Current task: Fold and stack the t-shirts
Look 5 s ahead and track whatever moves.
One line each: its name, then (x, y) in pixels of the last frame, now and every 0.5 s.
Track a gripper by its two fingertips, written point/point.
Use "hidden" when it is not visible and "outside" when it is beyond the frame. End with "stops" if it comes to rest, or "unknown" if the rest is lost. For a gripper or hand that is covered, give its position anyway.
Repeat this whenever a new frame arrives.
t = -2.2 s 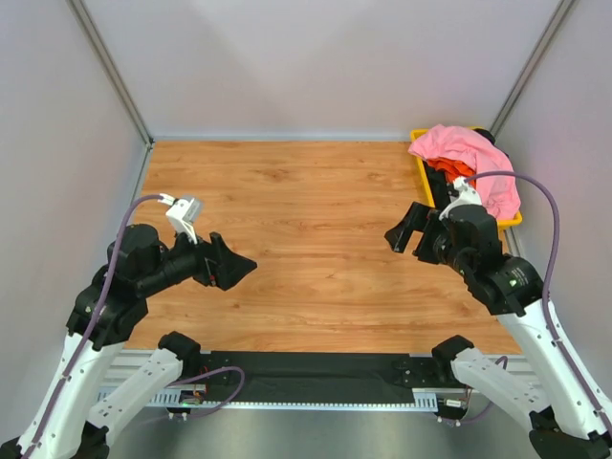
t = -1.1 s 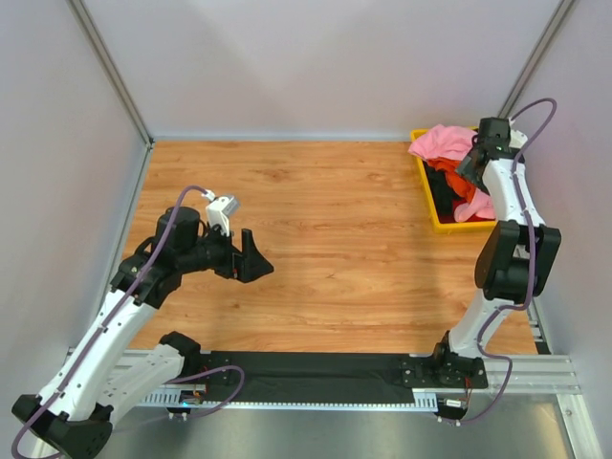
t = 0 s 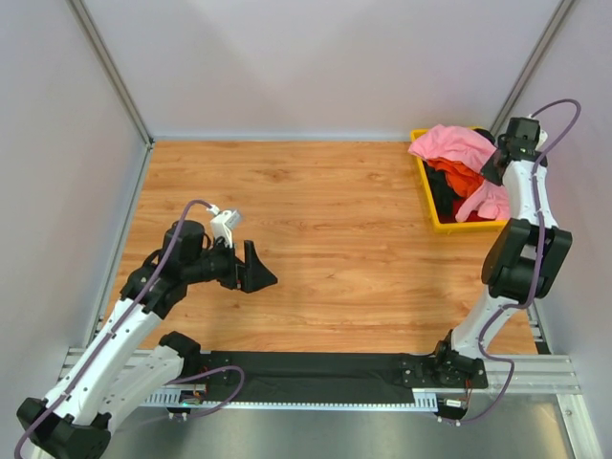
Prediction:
pink t-shirt: (469, 167) (398, 164) (312, 281) (311, 283) (309, 275) (300, 237) (298, 260) (304, 266) (304, 266) (301, 264) (299, 262)
robot's left gripper: (256, 273)/(276, 278) (249, 266)/(271, 267) (240, 266)/(265, 262) (265, 275)/(284, 270) (287, 276)/(287, 276) (268, 203)/(268, 203) (257, 284)/(273, 282) (243, 270)/(258, 265) (235, 259)/(248, 251) (246, 239)/(246, 239) (235, 212)/(235, 212)
robot's right gripper: (490, 178)/(490, 178) (355, 183)/(355, 183) (350, 276)/(368, 274) (351, 250)/(366, 252) (356, 246)/(356, 246) (371, 192)/(371, 192) (381, 282)/(388, 282) (337, 233)/(349, 233) (313, 224)/(324, 222) (319, 222)/(319, 222) (332, 174)/(332, 174)

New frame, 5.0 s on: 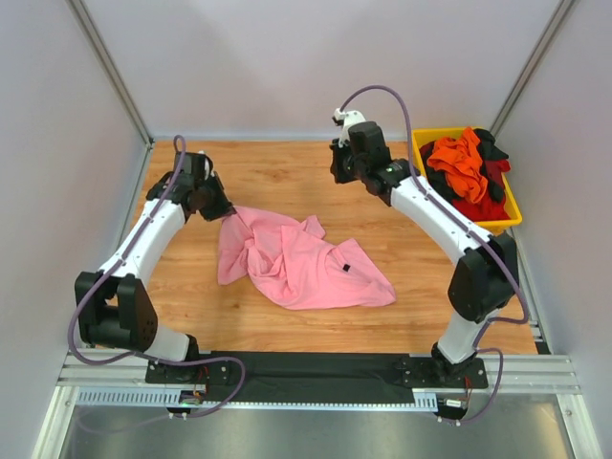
pink t-shirt: (298, 262) (299, 265) (300, 268) (299, 266) (297, 261) (284, 260) (283, 261) (283, 261) (287, 261) (293, 261) (311, 270)
robot's left gripper: (234, 212)/(234, 212) (231, 237)/(231, 237) (231, 238)/(231, 238) (231, 238)/(231, 238) (226, 223)/(226, 223) (210, 213)/(210, 213) (221, 245)/(221, 245) (224, 244)/(224, 244) (223, 246)/(223, 246) (217, 251)/(217, 251) (202, 253)/(214, 249)
robot's right gripper: (332, 171)/(332, 171) (315, 206)/(325, 203) (312, 211)/(322, 209) (311, 216)/(319, 214) (323, 204)/(323, 204) (372, 181)/(372, 181) (313, 217)/(324, 212) (294, 228)/(305, 222) (308, 236)/(308, 236) (372, 274)/(372, 274) (366, 272)/(379, 272)

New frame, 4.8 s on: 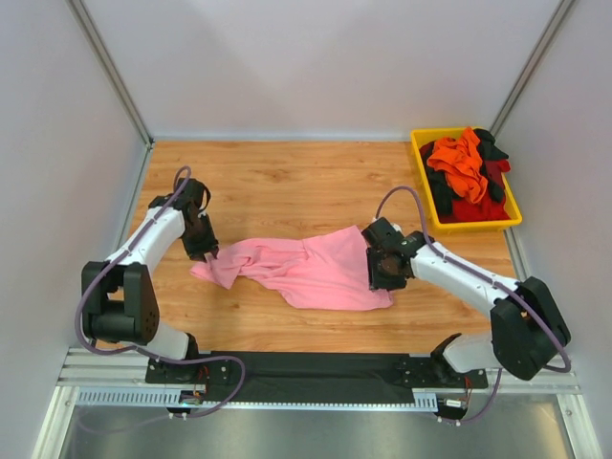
pink t-shirt: (310, 270) (312, 271) (312, 270) (314, 270) (336, 246) (329, 255) (326, 252) (321, 248) (315, 251) stops
robot's left gripper: (207, 260)/(215, 257) (206, 248)/(219, 243) (211, 257)/(224, 252) (209, 259)/(223, 253) (213, 259)/(226, 253) (232, 266)/(244, 261) (225, 212)/(225, 212) (225, 241)/(225, 241) (235, 260)/(244, 259) (255, 282)/(269, 285) (255, 281)/(255, 281)
robot's right gripper: (373, 289)/(386, 288) (353, 224)/(365, 224) (352, 227)/(360, 227) (361, 219)/(361, 219) (400, 189)/(400, 189) (399, 212)/(399, 212) (409, 189)/(409, 189) (447, 202)/(447, 202) (427, 237)/(427, 237) (423, 227)/(423, 227) (422, 224)/(422, 224)

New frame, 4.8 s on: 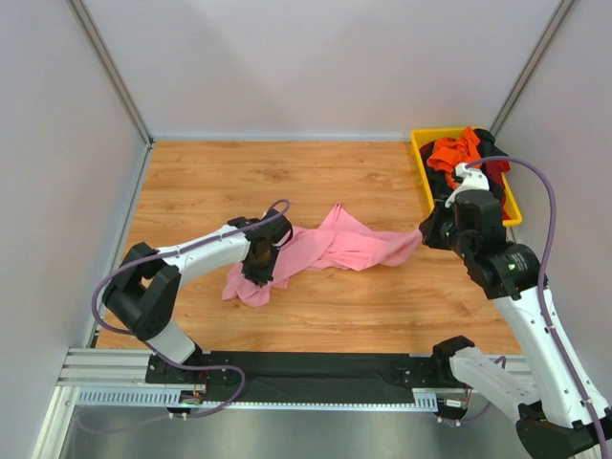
pink t-shirt: (315, 251) (313, 246) (313, 244) (313, 244) (313, 244) (313, 244) (315, 241) (325, 228) (319, 235) (323, 211) (355, 240)
robot's left gripper: (259, 284)/(262, 284) (247, 217)/(247, 217) (256, 238)/(264, 241) (273, 274)/(280, 277) (276, 280)/(282, 282) (276, 279)/(276, 279) (264, 262)/(264, 262) (148, 151)/(148, 151) (153, 167)/(153, 167) (165, 148)/(165, 148) (96, 199)/(96, 199)
robot's right gripper: (421, 225)/(421, 225) (426, 216)/(426, 216) (413, 215)/(413, 215) (410, 215)/(410, 215) (411, 215)/(411, 215) (411, 217)/(411, 217) (424, 207)/(424, 207) (515, 170)/(515, 170) (477, 146)/(477, 146) (472, 114)/(472, 114) (580, 203)/(580, 203)

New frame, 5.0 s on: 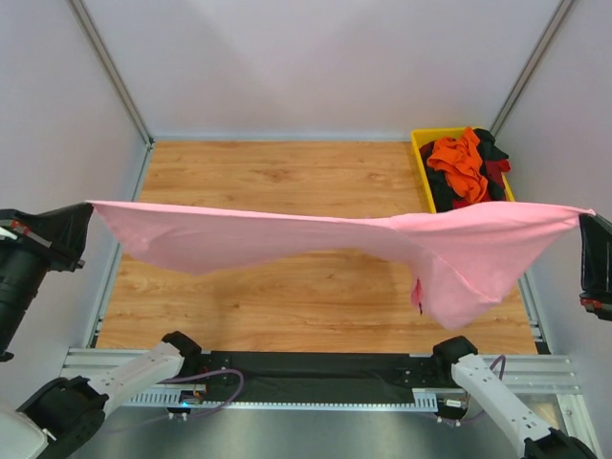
pink t-shirt: (359, 247) (325, 279) (292, 246) (289, 232) (287, 222) (287, 208) (287, 241) (284, 265) (280, 248) (275, 232) (271, 222)
robot's left gripper: (95, 197)/(95, 197) (184, 159)/(184, 159) (203, 173)/(203, 173) (199, 156)/(199, 156) (184, 158)/(184, 158) (119, 132)/(119, 132) (94, 150)/(94, 150) (174, 163)/(174, 163) (187, 159)/(187, 159) (179, 154)/(179, 154) (176, 161)/(176, 161)
robot's right gripper: (585, 203)/(585, 203) (429, 123)/(429, 123) (367, 147)/(367, 147) (361, 125)/(361, 125) (387, 120)/(387, 120) (440, 122)/(440, 122) (515, 164)/(515, 164) (388, 141)/(388, 141) (362, 141)/(362, 141) (360, 148)/(360, 148) (349, 174)/(349, 174)

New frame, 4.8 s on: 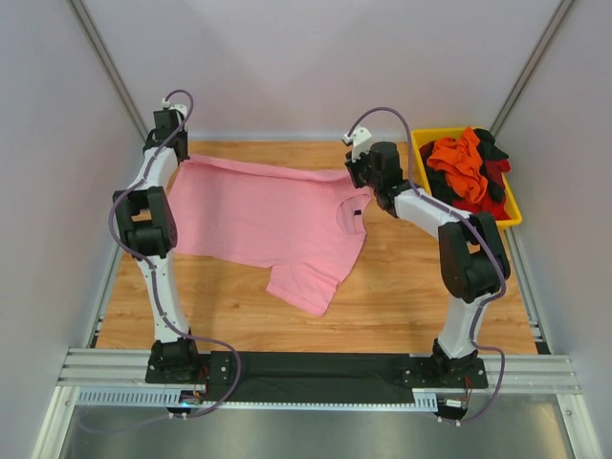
pink t-shirt: (272, 221) (269, 224) (269, 225) (269, 226) (267, 232) (270, 237) stops
robot's left gripper: (176, 155)/(176, 155) (172, 168)/(172, 168) (161, 171)/(170, 172) (172, 201)/(183, 199) (177, 240)/(188, 235) (171, 245)/(183, 240) (185, 250)/(196, 246) (178, 227)/(190, 222) (213, 210)/(223, 205) (228, 212)/(236, 207) (228, 211)/(237, 206)
robot's right gripper: (350, 168)/(350, 168) (343, 196)/(343, 196) (339, 222)/(342, 221) (335, 235)/(339, 235) (354, 255)/(358, 254) (370, 259)/(373, 259) (353, 274)/(356, 274) (350, 255)/(358, 254) (330, 190)/(337, 188) (322, 198)/(328, 196) (323, 201)/(324, 201)

